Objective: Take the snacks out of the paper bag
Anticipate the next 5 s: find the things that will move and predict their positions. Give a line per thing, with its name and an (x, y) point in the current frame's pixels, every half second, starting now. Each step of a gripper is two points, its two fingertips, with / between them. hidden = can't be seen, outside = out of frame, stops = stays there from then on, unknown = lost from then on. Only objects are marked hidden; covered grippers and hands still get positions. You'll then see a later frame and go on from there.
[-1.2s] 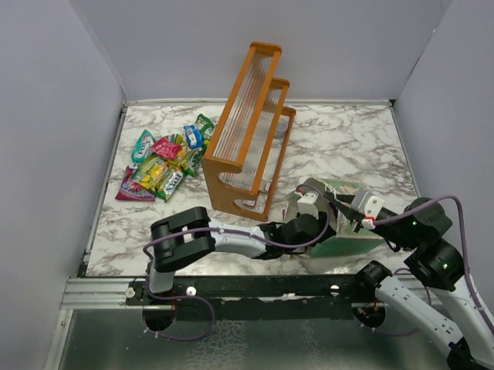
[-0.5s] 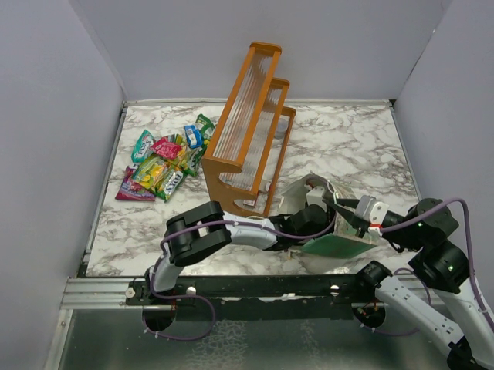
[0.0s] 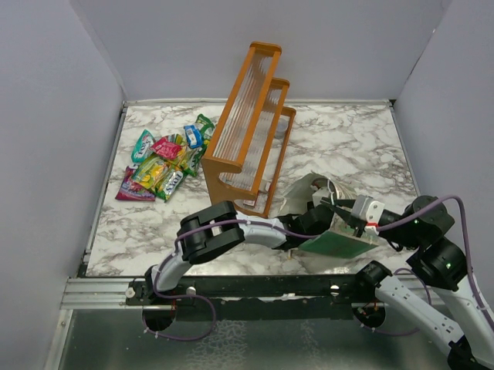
green paper bag: (327, 217) (329, 216) (325, 215) (321, 216) (321, 217) (322, 199) (319, 178) (314, 175) (329, 191) (332, 193) (320, 174)
purple snack packet: hidden hidden hidden hidden (327, 209) (320, 202) (311, 193) (301, 181) (284, 159) (238, 113) (156, 84)
robot's left gripper: (331, 224)/(352, 229) (337, 218)/(354, 220) (341, 216)/(343, 216) (333, 219)/(334, 219) (323, 221)/(324, 222) (320, 204)/(321, 205) (304, 194)/(304, 195) (309, 203)/(309, 204) (292, 197)/(292, 197) (238, 122)/(238, 122) (146, 94)/(147, 94)
robot's right gripper: (320, 200)/(321, 199) (320, 202)/(320, 201) (322, 203)/(322, 202) (330, 198)/(330, 197) (347, 190)/(348, 189) (358, 190)/(359, 189) (363, 192)/(364, 191) (343, 184)/(344, 183) (355, 169)/(356, 168) (352, 150)/(353, 149) (350, 124)/(351, 124)

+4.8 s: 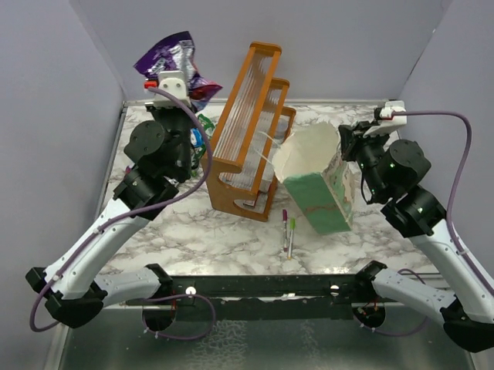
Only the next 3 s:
green paper bag: (316, 176) (326, 171) (332, 173) stops
purple snack packet: (177, 71) (123, 105) (136, 136) (147, 151) stops
robot's left gripper: (179, 87)/(180, 87) (128, 118)/(129, 118) (142, 144)/(142, 144) (146, 152)/(156, 150) (133, 135)/(161, 128) (139, 86)/(180, 102) (120, 107)/(163, 119)
robot's right gripper: (343, 125)/(344, 125) (362, 145)/(363, 145) (369, 159)/(374, 159) (360, 155)/(395, 156) (368, 163)/(404, 161) (392, 147)/(429, 143) (398, 142)/(435, 139)

